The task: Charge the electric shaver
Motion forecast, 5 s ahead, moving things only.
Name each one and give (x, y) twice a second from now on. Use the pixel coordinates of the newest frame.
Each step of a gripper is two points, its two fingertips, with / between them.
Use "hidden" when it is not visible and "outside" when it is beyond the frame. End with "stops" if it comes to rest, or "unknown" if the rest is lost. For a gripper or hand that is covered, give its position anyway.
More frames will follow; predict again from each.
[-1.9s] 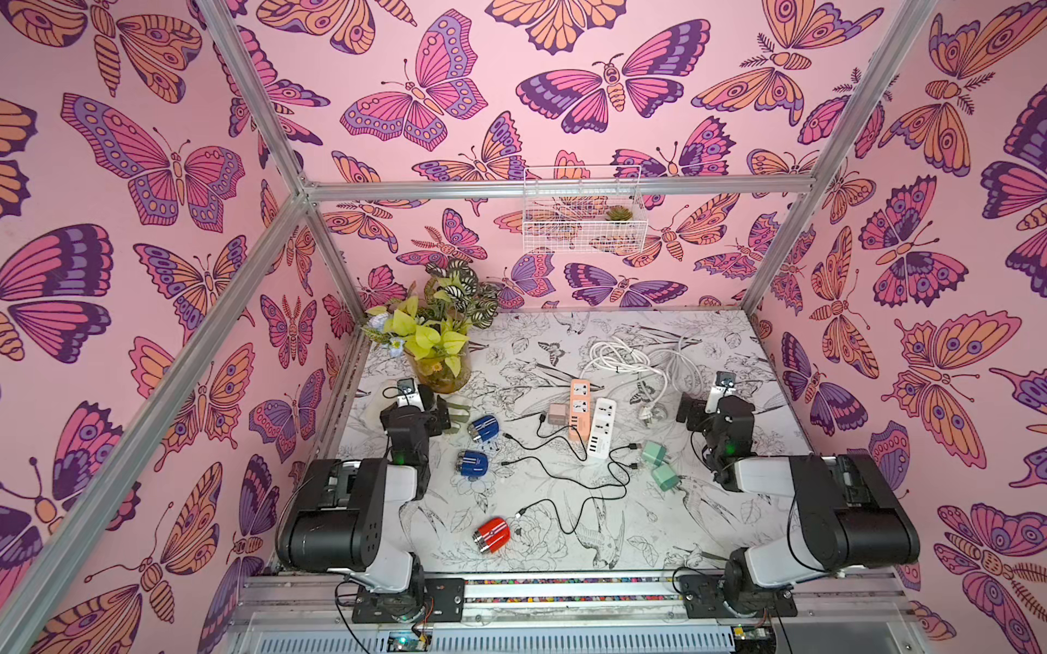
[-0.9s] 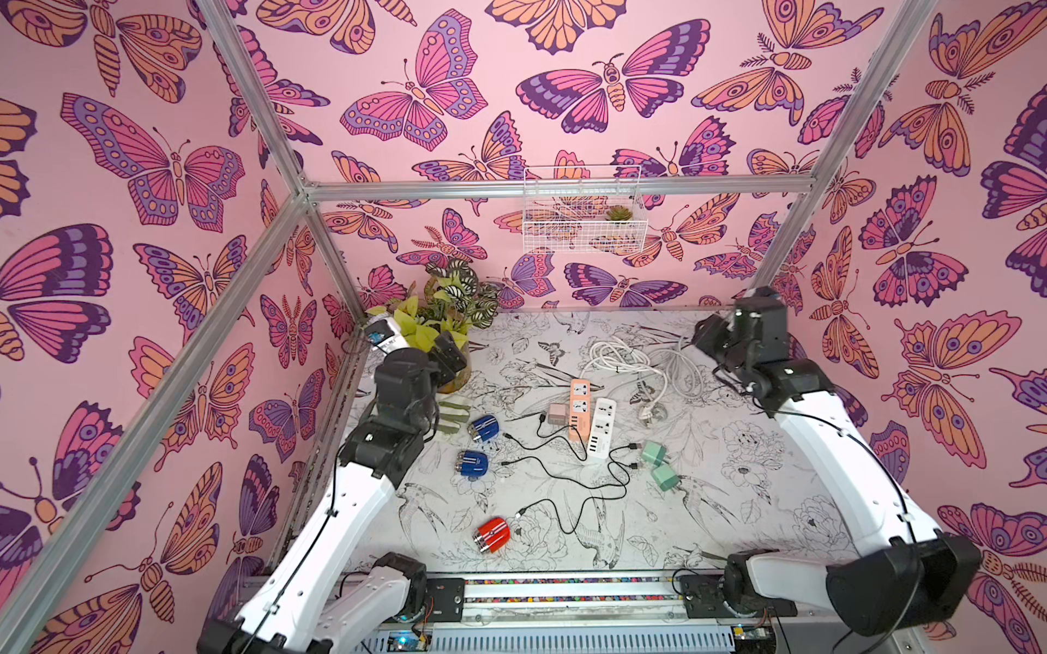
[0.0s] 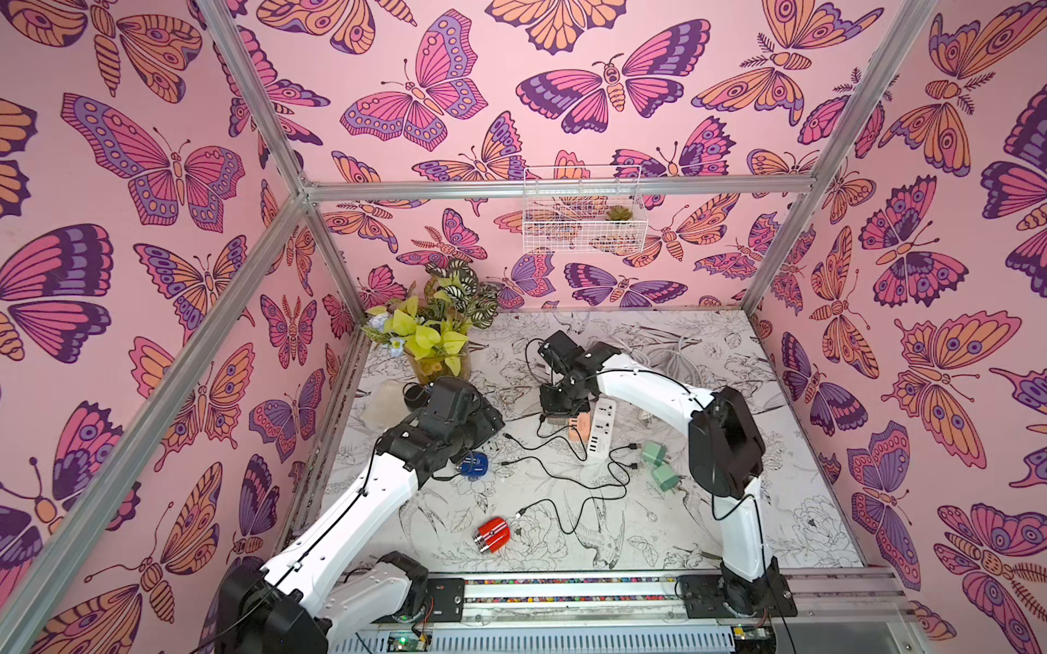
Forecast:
black USB charging cable: (551, 438) (551, 438) (549, 435) (533, 401) stops
robot's left gripper: (472, 437)/(498, 414) (467, 444)/(491, 420) (475, 439)/(493, 421) (520, 393)/(526, 371) (556, 361)/(551, 340) (563, 349)/(557, 331) (558, 336)/(557, 335) (555, 341)/(555, 340) stops
robot's right gripper: (545, 415)/(553, 415) (532, 428)/(543, 428) (533, 429)/(533, 429) (552, 335)/(553, 336) (557, 325)/(557, 325) (556, 326)/(556, 327) (560, 332)/(560, 333) (571, 330)/(569, 344) (570, 333)/(567, 363) (568, 334)/(564, 350) (565, 336)/(564, 343)

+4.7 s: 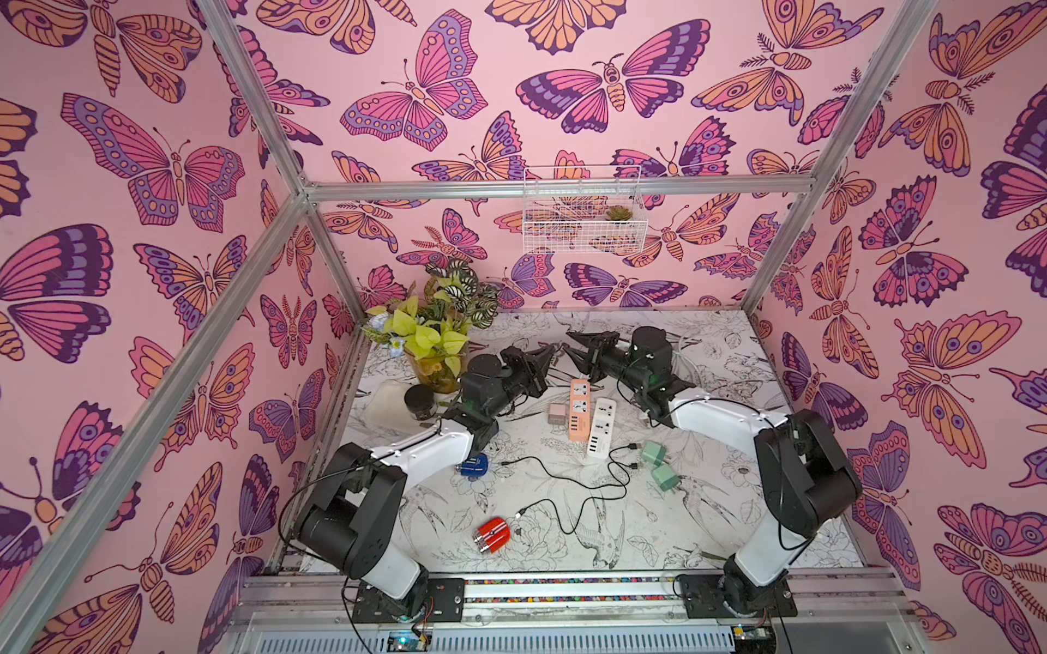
black USB charging cable: (532, 397) (532, 397) (530, 396) (527, 394) (526, 394) (525, 394) (525, 395) (520, 398) (513, 404) (508, 410) (504, 415)
robot's left gripper: (553, 348)/(552, 347) (551, 347)/(551, 346) (555, 355)/(549, 337) (568, 351)/(566, 337) (572, 355)/(572, 345) (572, 353)/(572, 348) (571, 353)/(571, 351) (541, 375)/(542, 373) (507, 397)/(508, 395) stops
robot's right gripper: (568, 334)/(564, 347) (564, 338)/(564, 339) (575, 333)/(574, 334) (578, 343)/(578, 344) (578, 342)/(578, 344) (576, 344)/(576, 345) (576, 346)/(576, 347) (575, 340)/(585, 355) (545, 401)/(561, 409) (528, 413)/(548, 426) (547, 400)/(566, 416)

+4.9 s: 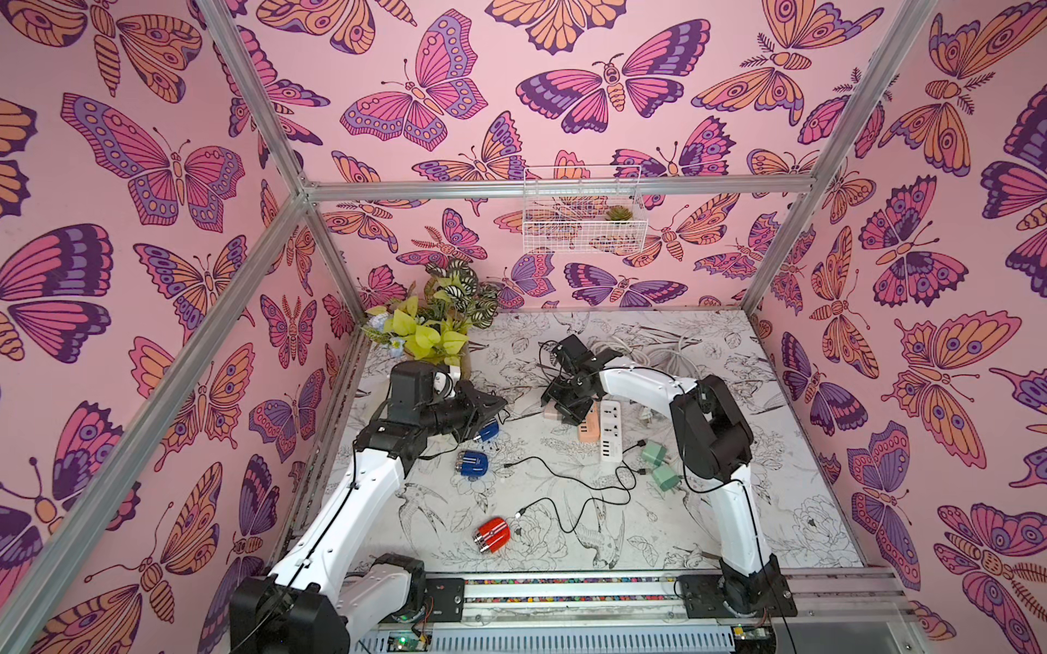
black USB charging cable: (504, 415) (504, 415) (504, 415) (504, 415) (504, 415) (512, 411) (524, 403) (530, 394) stops
pink USB wall adapter: (555, 412) (553, 410) (553, 410) (553, 410) (553, 410) (567, 390) (583, 360) (590, 340) stops
robot's left gripper: (502, 403)/(503, 401) (502, 404)/(503, 402) (503, 403)/(504, 400) (503, 403)/(504, 401) (503, 403)/(504, 401) (505, 397)/(505, 394) (545, 377)/(546, 375) (569, 360)/(570, 358) stops
robot's right gripper: (543, 405)/(562, 420) (552, 399)/(570, 418) (552, 395)/(563, 421) (554, 398)/(564, 421) (553, 404)/(560, 419) (562, 394)/(569, 409) (585, 344)/(584, 359) (597, 328)/(593, 343) (593, 332)/(589, 347) stops

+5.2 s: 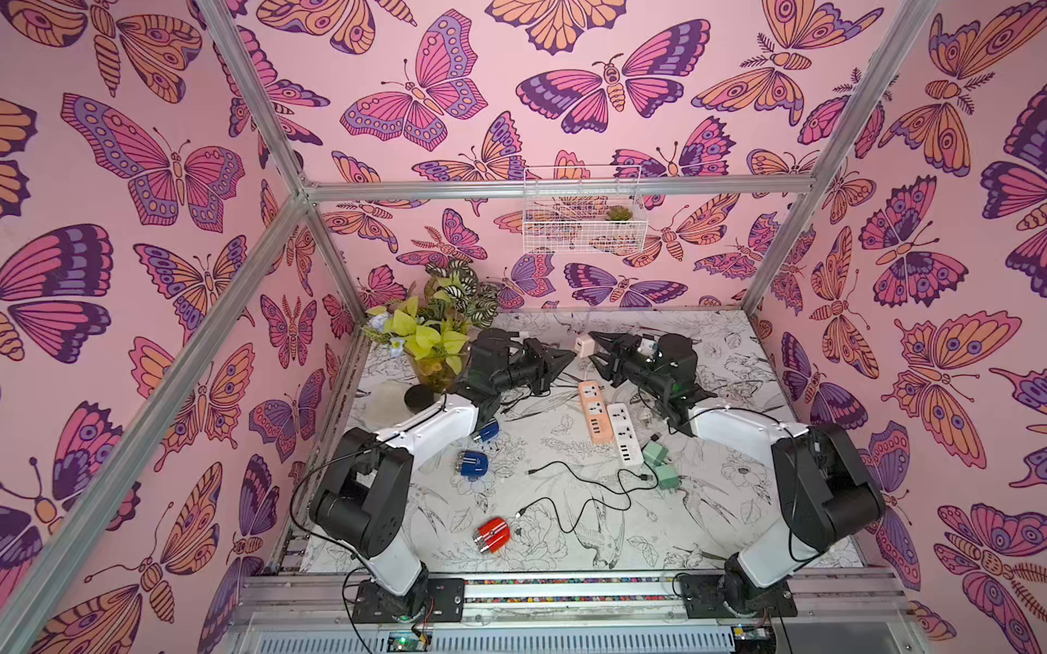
black USB charging cable: (530, 394) (530, 394) (530, 394) (533, 391) (534, 390) (536, 390) (540, 392) (546, 395) (553, 401) stops
pink USB wall adapter: (586, 345) (587, 345) (589, 343) (586, 341) (586, 339) (588, 342) (600, 360) stops
robot's left gripper: (573, 357)/(573, 355) (575, 357)/(576, 354) (576, 354)/(576, 352) (575, 347)/(576, 345) (577, 346)/(578, 343) (575, 362)/(578, 348) (565, 367)/(575, 353) (571, 376)/(591, 369) (583, 377)/(600, 373) (590, 370)/(601, 367) (592, 372)/(600, 370)
robot's right gripper: (589, 335)/(586, 350) (591, 335)/(589, 350) (592, 332)/(590, 348) (591, 327)/(587, 342) (591, 325)/(588, 340) (589, 334)/(588, 351) (601, 348)/(604, 366) (603, 355)/(605, 373) (600, 357)/(601, 376) stops

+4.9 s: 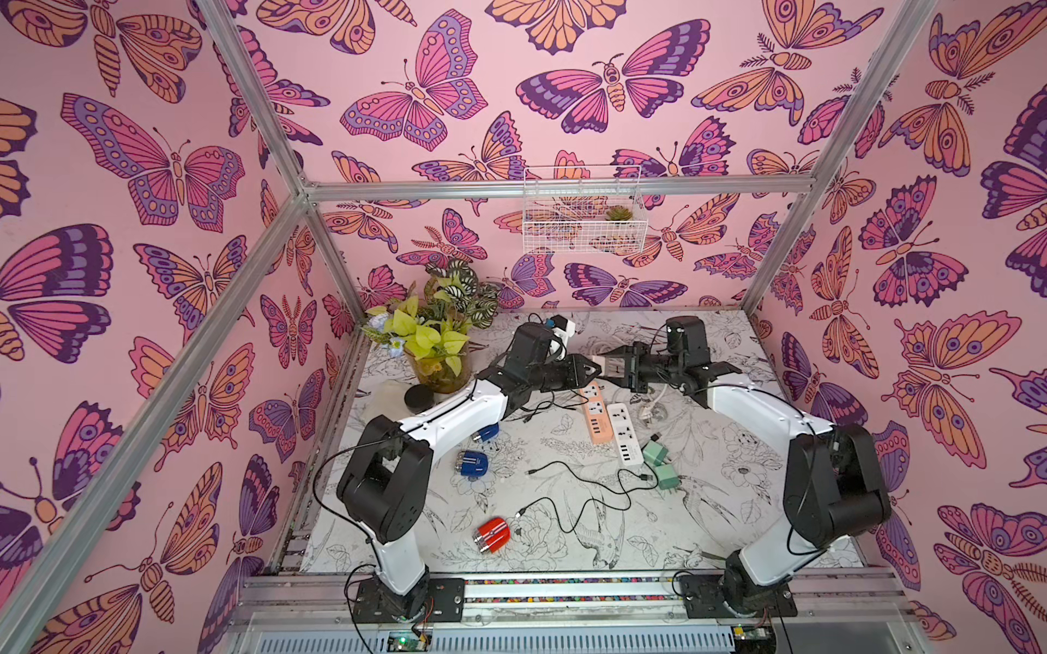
pink USB wall adapter: (605, 366) (599, 361) (595, 384) (594, 387) (592, 389) (589, 390) (573, 394) stops
orange power strip: (595, 412) (595, 412) (595, 412) (595, 412) (595, 412) (592, 413) (576, 419) (566, 421) stops
robot's left gripper: (593, 371)/(601, 370) (591, 368)/(600, 365) (598, 383)/(608, 378) (592, 388)/(601, 383) (589, 388)/(598, 384) (590, 389)/(599, 386) (573, 395)/(583, 394) (567, 399)/(578, 399) (566, 398)/(580, 398) (554, 366)/(582, 359) (470, 418)/(481, 408)
robot's right gripper: (598, 357)/(597, 376) (610, 354)/(614, 382) (643, 377)/(661, 394) (650, 390)/(669, 405) (649, 390)/(668, 405) (649, 396)/(668, 411) (649, 398)/(668, 413) (649, 400)/(668, 415) (650, 403)/(670, 418) (627, 387)/(648, 397) (528, 390)/(546, 390)

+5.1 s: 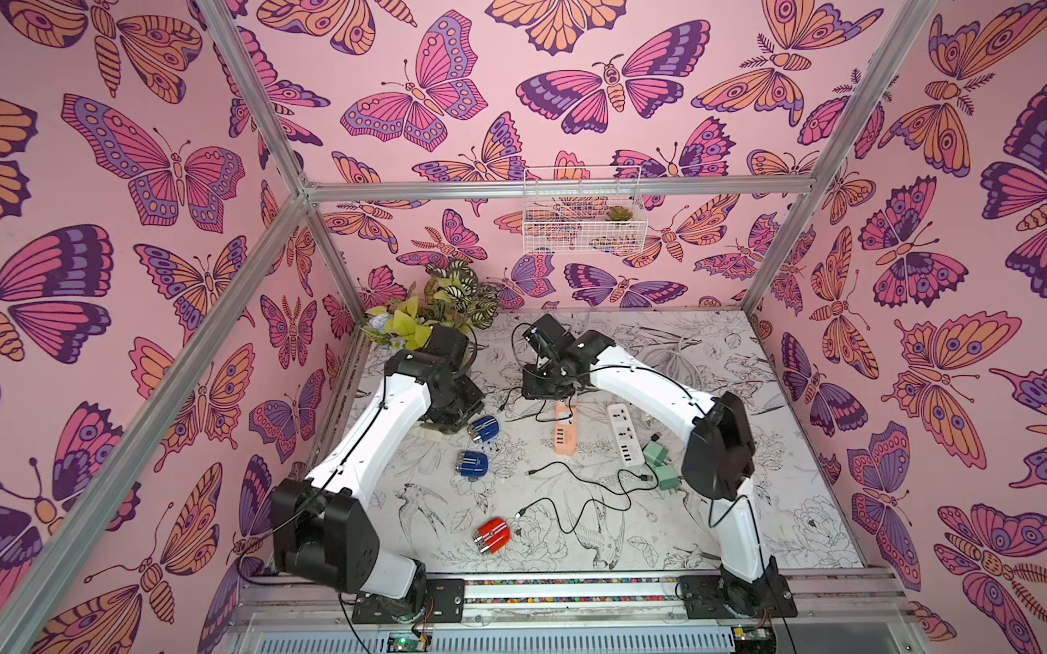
black USB charging cable: (535, 405) (535, 405) (535, 406) (535, 407) (550, 408) (557, 403) (555, 400) stops
robot's left gripper: (467, 422)/(478, 412) (462, 447)/(472, 436) (467, 444)/(477, 434) (477, 438)/(490, 419) (508, 414)/(506, 379) (526, 407)/(521, 377) (526, 387)/(525, 386) (524, 373)/(524, 371) (533, 349)/(533, 347) (534, 355)/(534, 353) (531, 359)/(531, 354)
robot's right gripper: (521, 392)/(540, 392) (512, 393)/(531, 394) (527, 404)/(544, 404) (539, 409)/(540, 409) (541, 385)/(542, 385) (551, 385)/(552, 385) (568, 383)/(569, 384) (575, 379)/(584, 389) (552, 368)/(551, 392) (540, 359)/(538, 368) (539, 367)/(539, 367)

